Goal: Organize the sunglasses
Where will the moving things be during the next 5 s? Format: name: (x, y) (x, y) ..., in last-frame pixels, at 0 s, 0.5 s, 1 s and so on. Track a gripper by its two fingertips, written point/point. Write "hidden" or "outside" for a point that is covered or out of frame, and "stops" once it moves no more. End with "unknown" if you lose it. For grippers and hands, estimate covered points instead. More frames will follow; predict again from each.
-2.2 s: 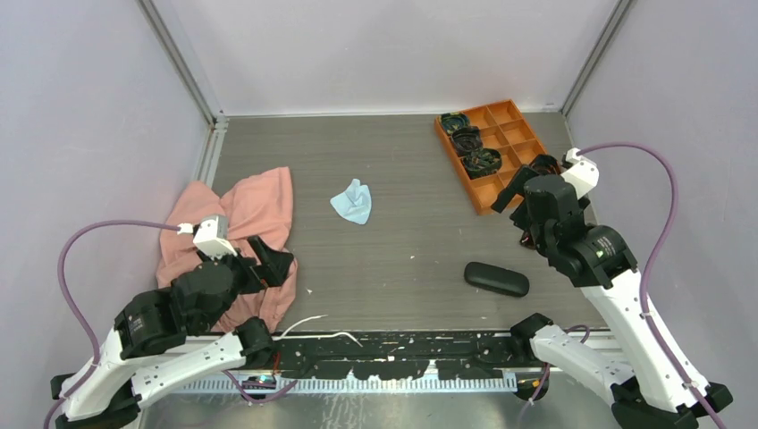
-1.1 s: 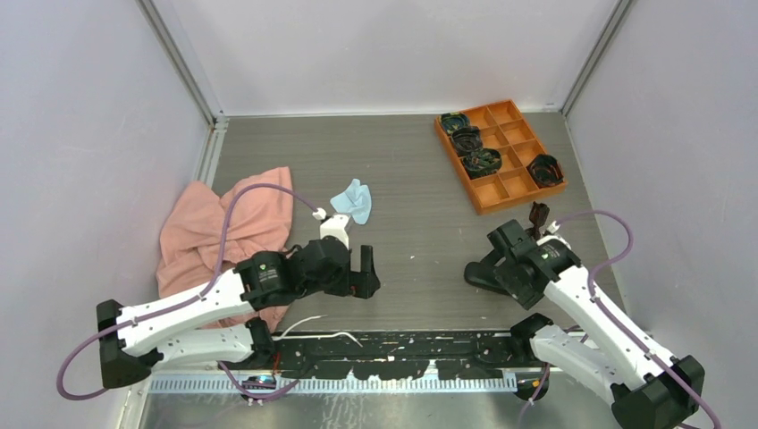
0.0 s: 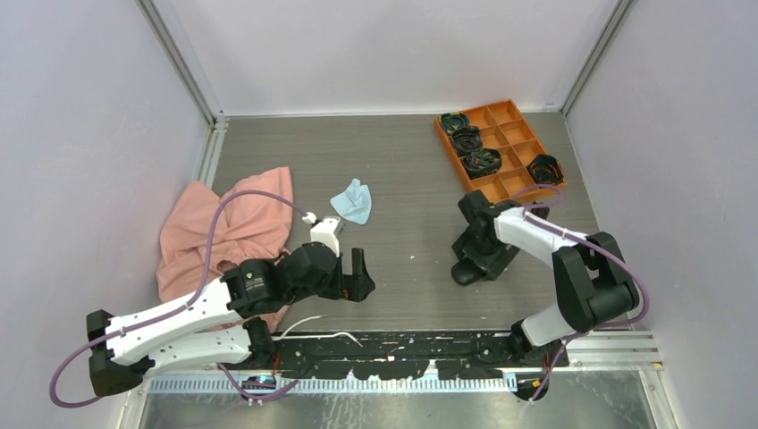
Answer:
black glasses case: (480, 265) (416, 269) (389, 277) (390, 277) (390, 277) (390, 277) (390, 277) (390, 277) (408, 255) (406, 242) (396, 235)
robot's left gripper: (340, 278)/(374, 284) (314, 270)/(347, 269) (311, 277)/(346, 274) (301, 287)/(335, 273) (305, 296)/(339, 281) (313, 290)/(345, 274) (312, 290)/(345, 274) (311, 290)/(344, 274) (322, 284)/(353, 273) (365, 268)/(388, 259) (374, 254)/(389, 246)
robot's right gripper: (461, 259)/(486, 278) (398, 284)/(424, 282) (392, 281)/(426, 270) (387, 287)/(420, 277) (381, 287)/(408, 278) (379, 289)/(405, 280) (377, 292)/(405, 283) (381, 290)/(400, 283) (394, 267)/(415, 265) (395, 256)/(404, 260) (392, 246)/(395, 253)

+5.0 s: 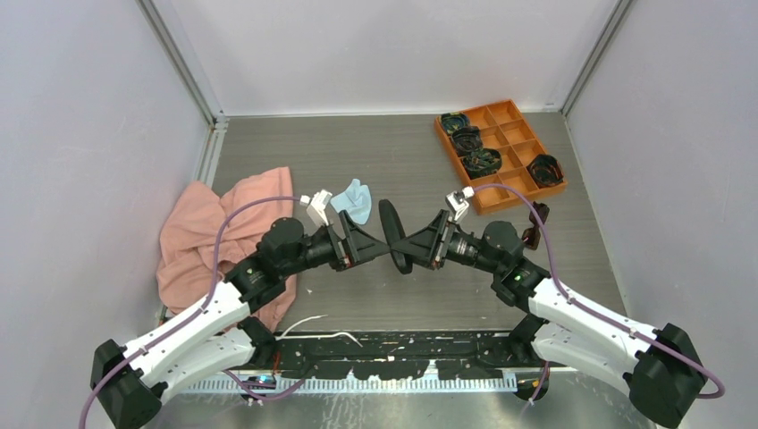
black glasses case: (396, 236) (392, 240) (388, 243) (384, 242) (380, 240) (379, 237) (378, 231) (377, 228) (379, 234) (390, 241) (398, 251)
robot's left gripper: (374, 255)/(390, 247) (377, 240)/(384, 231) (380, 242)/(385, 231) (378, 240)/(380, 233) (372, 238)/(374, 231) (367, 239)/(370, 232) (366, 236)/(371, 230) (368, 238)/(368, 238) (365, 234)/(368, 233) (345, 239)/(358, 235) (345, 249)/(359, 242)
robot's right gripper: (392, 247)/(395, 253) (389, 254)/(390, 261) (388, 252)/(386, 258) (388, 252)/(385, 259) (387, 242)/(381, 253) (391, 233)/(382, 249) (393, 219)/(384, 239) (394, 214)/(385, 233) (394, 219)/(385, 239) (403, 226)/(406, 243) (395, 239)/(408, 250)

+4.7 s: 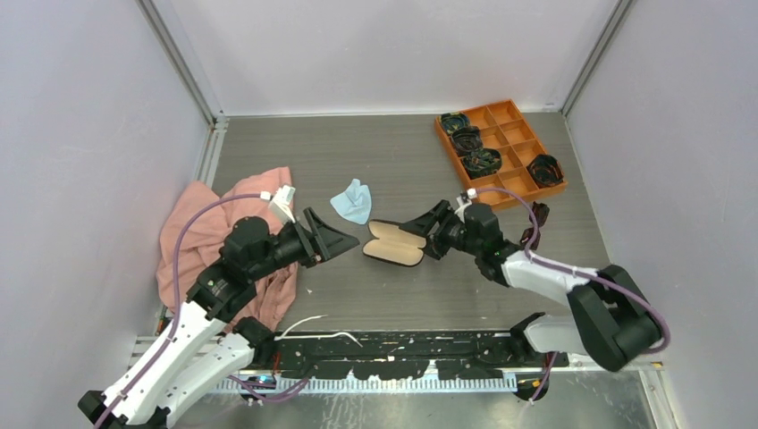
black glasses case: (396, 243) (399, 257) (401, 252) (402, 252) (402, 252) (392, 250) (372, 250) (348, 258) (334, 251) (320, 249) (319, 249)
robot's left gripper: (345, 245)/(358, 239) (345, 250)/(360, 243) (341, 252)/(365, 247) (362, 232)/(389, 239) (382, 232)/(403, 245) (389, 239)/(390, 240) (353, 240)/(354, 241) (330, 250)/(332, 251) (317, 248)/(319, 249) (301, 241)/(317, 246) (334, 208)/(353, 212)
robot's right gripper: (401, 227)/(409, 241) (400, 235)/(425, 246) (462, 217)/(496, 226) (484, 241)/(517, 257) (483, 245)/(516, 262) (480, 246)/(512, 262) (476, 239)/(511, 255) (488, 225)/(519, 245) (481, 223)/(513, 241) stops

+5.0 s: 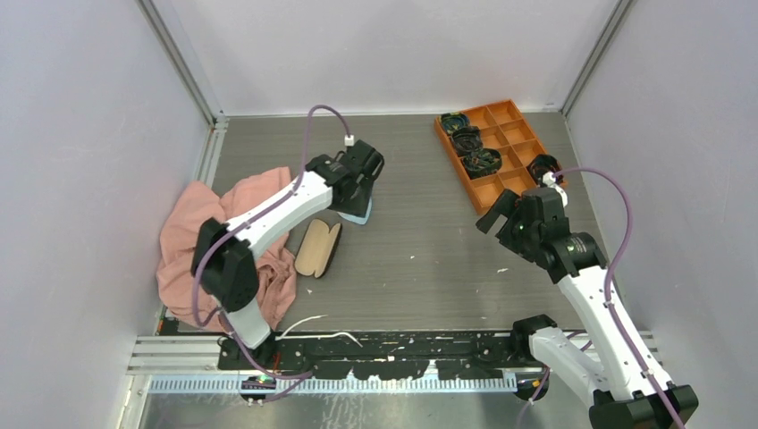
light blue cleaning cloth: (352, 203) (352, 203) (352, 203) (352, 203) (358, 209) (391, 242) (424, 274) stops
robot's left gripper: (338, 209)/(356, 213) (354, 226)/(368, 229) (363, 222)/(372, 224) (356, 221)/(364, 222) (364, 221)/(365, 221) (413, 248)/(415, 249) (429, 261)/(441, 266) (388, 273)/(408, 275) (396, 278)/(412, 278) (409, 279)/(410, 279) (404, 282)/(405, 282)
robot's right gripper: (479, 223)/(509, 242) (481, 227)/(510, 246) (484, 232)/(514, 251) (485, 235)/(514, 255) (485, 237)/(514, 257) (484, 236)/(514, 255) (485, 236)/(515, 255) (453, 269)/(474, 278) (444, 278)/(458, 282) (443, 274)/(456, 277) (442, 282)/(459, 288)

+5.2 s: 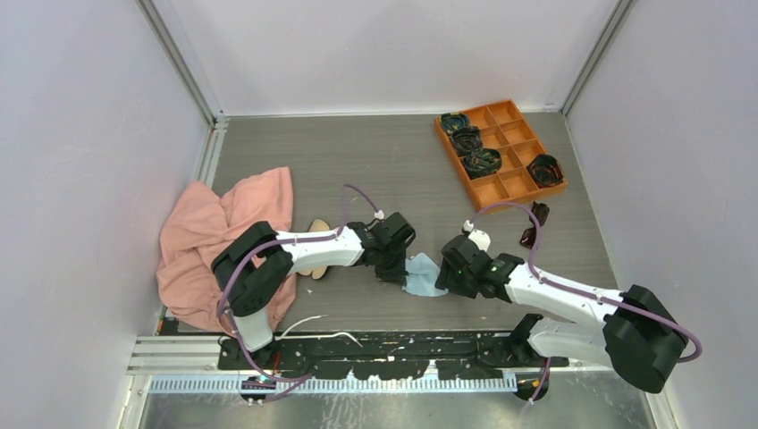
light blue cleaning cloth: (423, 275) (421, 278) (419, 281) (416, 269) (410, 209) (428, 276) (430, 279) (430, 279) (428, 280) (425, 283) (421, 286)
robot's left gripper: (404, 283)/(405, 283) (405, 284)/(406, 283) (408, 281)/(409, 281) (397, 259)/(398, 259) (400, 199)/(401, 199) (371, 277)/(387, 276) (388, 274)/(405, 275) (404, 284)/(418, 284) (413, 300)/(426, 300) (420, 300)/(421, 300) (398, 302)/(401, 302)
robot's right gripper: (437, 284)/(454, 288) (442, 285)/(443, 285) (436, 273)/(436, 273) (428, 262)/(428, 262) (423, 204)/(423, 204) (439, 279)/(459, 283) (436, 262)/(460, 267) (451, 256)/(476, 263) (454, 256)/(480, 264) stops

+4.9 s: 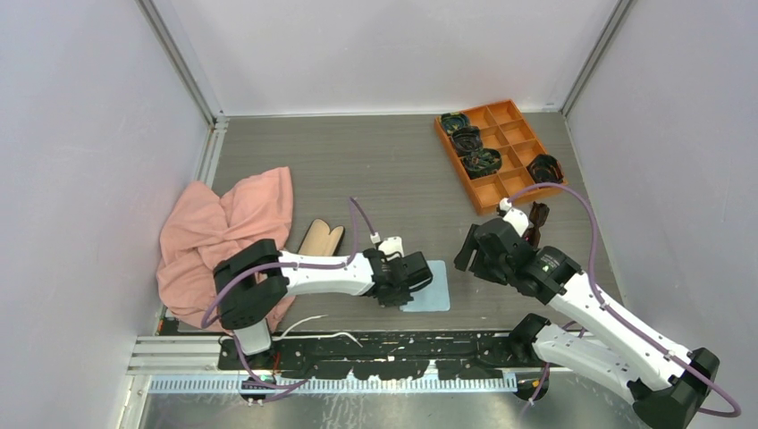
robot's left gripper: (399, 301)/(400, 301) (383, 296)/(390, 295) (380, 280)/(389, 279) (387, 272)/(397, 273) (392, 274)/(402, 274) (382, 269)/(397, 268) (382, 271)/(391, 271) (389, 264)/(396, 264) (395, 264)/(397, 263) stops
robot's right gripper: (456, 260)/(481, 268) (456, 261)/(481, 269) (449, 266)/(473, 274) (445, 267)/(470, 274) (441, 269)/(461, 274) (438, 268)/(452, 270) (435, 264)/(448, 265) (439, 259)/(450, 260) (437, 261)/(448, 261) (437, 263)/(444, 263) (439, 261)/(439, 261)

